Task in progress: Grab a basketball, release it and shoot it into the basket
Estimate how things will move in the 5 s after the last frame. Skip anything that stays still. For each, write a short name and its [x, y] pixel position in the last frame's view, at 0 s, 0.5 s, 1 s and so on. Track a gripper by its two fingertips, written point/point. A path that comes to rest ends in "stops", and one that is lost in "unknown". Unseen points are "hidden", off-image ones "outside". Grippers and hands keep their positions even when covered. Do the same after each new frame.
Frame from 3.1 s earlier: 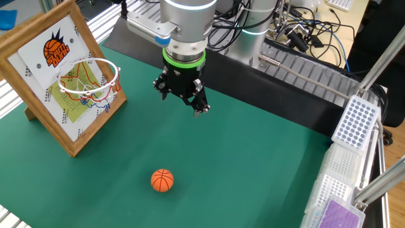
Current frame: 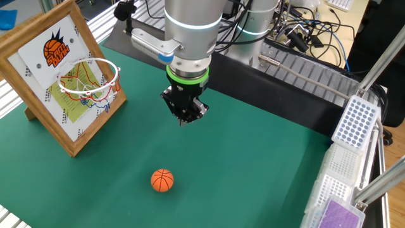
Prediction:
gripper: [184, 125]/[181, 124] [186, 131]/[186, 131] [194, 123]/[194, 123] stops

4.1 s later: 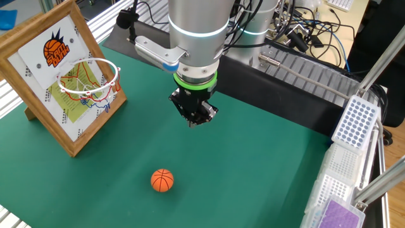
gripper: [193, 125]/[193, 125] [193, 125]/[193, 125] [193, 125]/[193, 125] [193, 125]/[193, 125] [191, 131]/[189, 130] [188, 150]/[174, 140] [192, 161]/[165, 140] [182, 172]/[153, 150] [176, 181]/[147, 160] [173, 184]/[145, 164] [171, 183]/[148, 167]

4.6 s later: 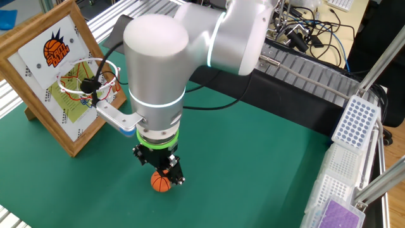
small orange basketball: [162, 181] [162, 181] [162, 181] [162, 181] [162, 181] [162, 181] [162, 181] [162, 181] [162, 181] [160, 177] [159, 167]
gripper: [173, 185]/[145, 165] [171, 183]/[147, 166] [171, 182]/[149, 166] [172, 183]/[148, 162] [173, 186]/[146, 165] [174, 190]/[148, 168] [173, 194]/[148, 172] [170, 197]/[150, 179] [167, 193]/[153, 181] [166, 188]/[153, 176] [165, 176]/[151, 164]

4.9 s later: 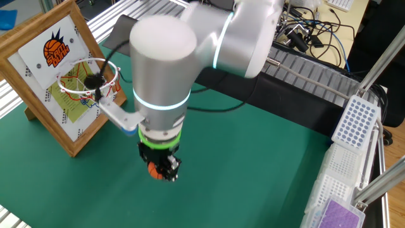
small orange basketball: [159, 168] [158, 163] [156, 157] [154, 150] [150, 139] [146, 128] [139, 117] [121, 92] [112, 82] [97, 72] [91, 68]
gripper: [165, 176]/[151, 164] [163, 164]/[149, 153] [164, 162]/[149, 151] [164, 163]/[150, 152] [163, 162]/[149, 151] [162, 142]/[147, 130] [144, 123]/[127, 112] [130, 102]/[112, 92] [119, 89]/[100, 80] [108, 81]/[89, 72] [100, 78]/[80, 71]

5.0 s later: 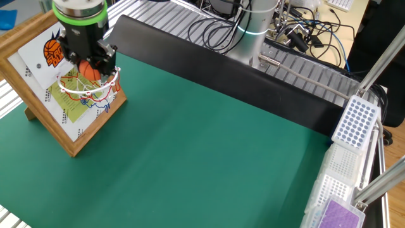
small orange basketball: [91, 68] [88, 69] [84, 69] [108, 112] [226, 171] [284, 186] [268, 172] [254, 159] [244, 150] [237, 142] [227, 134]
gripper: [101, 78]/[82, 71] [95, 79]/[75, 72] [96, 79]/[74, 71] [97, 79]/[73, 71] [100, 80]/[70, 68] [98, 80]/[76, 72] [95, 78]/[92, 76] [111, 82]/[111, 82] [122, 93]/[122, 93] [132, 103]/[132, 103] [138, 108]/[138, 108]

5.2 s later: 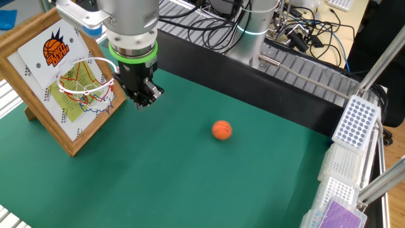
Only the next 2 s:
small orange basketball: [222, 130] [212, 125] [205, 126] [199, 126] [196, 124]

